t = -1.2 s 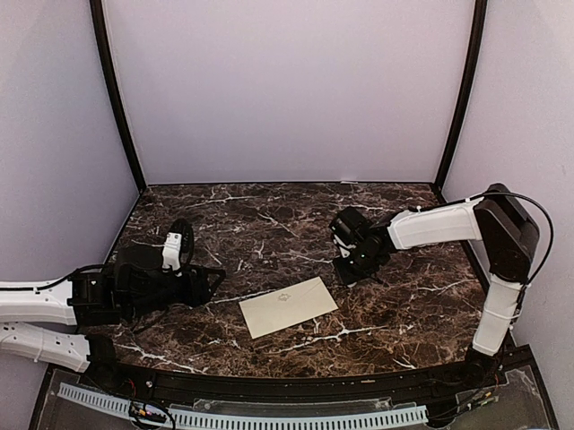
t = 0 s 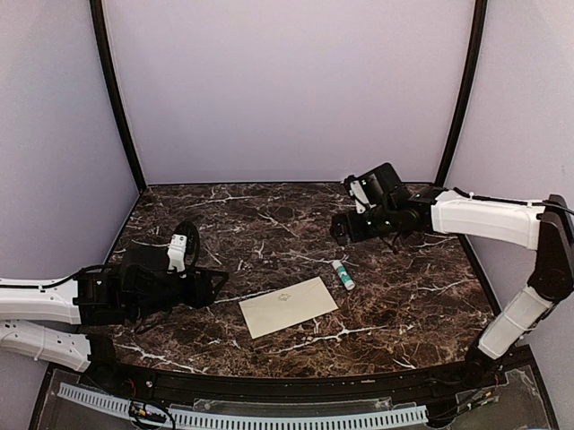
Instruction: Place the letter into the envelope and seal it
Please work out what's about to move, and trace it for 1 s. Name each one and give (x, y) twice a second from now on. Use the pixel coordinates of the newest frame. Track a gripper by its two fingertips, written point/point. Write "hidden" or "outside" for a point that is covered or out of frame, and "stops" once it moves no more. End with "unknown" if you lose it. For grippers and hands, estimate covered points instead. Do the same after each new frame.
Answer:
robot's left gripper: (209, 272)/(227, 276) (208, 270)/(226, 274) (198, 263)/(217, 266)
robot's right gripper: (333, 231)/(365, 223) (397, 215)/(431, 210) (415, 233)/(448, 228)

